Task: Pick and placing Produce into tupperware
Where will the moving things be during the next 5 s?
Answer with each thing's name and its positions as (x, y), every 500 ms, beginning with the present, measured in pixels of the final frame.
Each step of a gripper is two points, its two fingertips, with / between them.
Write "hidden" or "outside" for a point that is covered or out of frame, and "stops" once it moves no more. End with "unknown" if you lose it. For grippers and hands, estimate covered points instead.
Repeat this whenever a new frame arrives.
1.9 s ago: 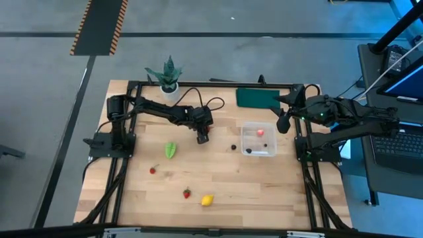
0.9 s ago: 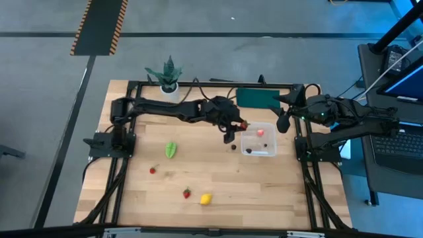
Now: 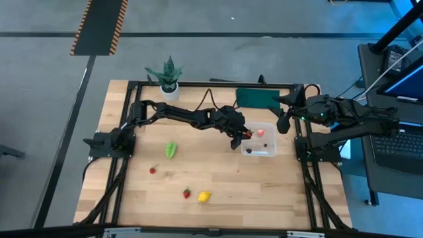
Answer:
red strawberry: (249, 134) (249, 143) stops
robot's left gripper: (250, 132)/(251, 137) (251, 131)/(251, 137) (234, 131)/(234, 138) (233, 138)/(233, 146) (236, 145)/(236, 151) (236, 143)/(236, 149) stops

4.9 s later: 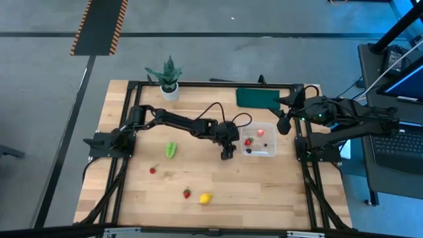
robot's left gripper: (236, 140)/(236, 149) (236, 142)/(236, 150) (236, 143)/(237, 150) (236, 145)/(236, 148) (240, 131)/(240, 133) (245, 132)/(245, 132) (245, 131)/(245, 138) (245, 134)/(245, 144) (231, 129)/(231, 140) (233, 132)/(232, 143) (237, 137)/(235, 147)

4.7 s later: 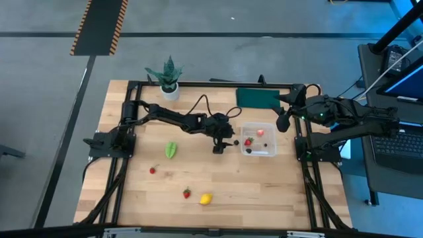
dark blackberry: (237, 142) (237, 141) (237, 141) (237, 141) (237, 141) (237, 141) (237, 141) (235, 131) (248, 133) (256, 137) (256, 143)
robot's left gripper: (235, 134)/(233, 144) (238, 135)/(237, 146) (239, 137)/(238, 147) (241, 138)/(240, 148) (240, 139)/(240, 146) (240, 140)/(240, 145) (239, 140)/(239, 144) (239, 129)/(239, 133) (254, 124)/(254, 129) (257, 137)/(257, 141) (256, 136)/(256, 142)

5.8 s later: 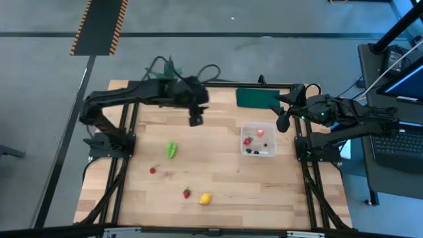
green starfruit: (171, 150) (171, 150) (171, 150) (171, 150) (171, 150) (171, 150) (171, 150) (171, 149) hidden hidden (231, 119)
robot's left gripper: (207, 98)/(208, 107) (187, 112)/(189, 124) (183, 110)/(186, 125) (168, 125)/(179, 134) (164, 144)/(177, 149) (166, 149)/(177, 153) (167, 149)/(179, 152) (168, 147)/(178, 150) (170, 147)/(179, 150) (194, 135)/(201, 138) (223, 117)/(228, 122)

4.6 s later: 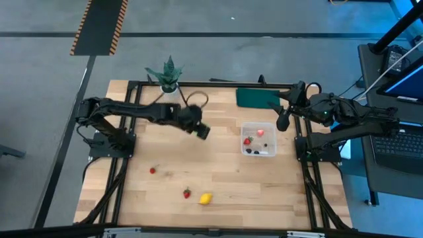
green starfruit: hidden (231, 119) (253, 131) (256, 138) (256, 141) (255, 144) (255, 141) stops
robot's left gripper: (201, 129)/(208, 132) (229, 118)/(235, 122) (252, 129)/(256, 134) (256, 135)/(260, 140) (256, 134)/(260, 140) (257, 132)/(261, 141) (232, 108)/(235, 121) (194, 125)/(199, 138) (160, 145)/(169, 153) (153, 161)/(163, 170) (148, 169)/(158, 177)

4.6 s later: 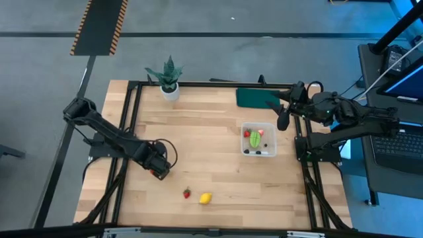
red cherry with stem: (153, 171) hidden hidden hidden hidden hidden hidden (204, 145) hidden hidden hidden
robot's left gripper: (150, 163)/(159, 171) (148, 169)/(157, 176) (149, 168)/(158, 175) (149, 167)/(159, 174) (149, 168)/(157, 173) (151, 169)/(155, 172) (153, 169)/(157, 172) (195, 155)/(197, 158) (233, 127)/(235, 130) (255, 137)/(256, 140) (255, 137)/(257, 142)
robot's right gripper: (266, 102)/(270, 93) (261, 103)/(266, 95) (259, 103)/(264, 95) stops

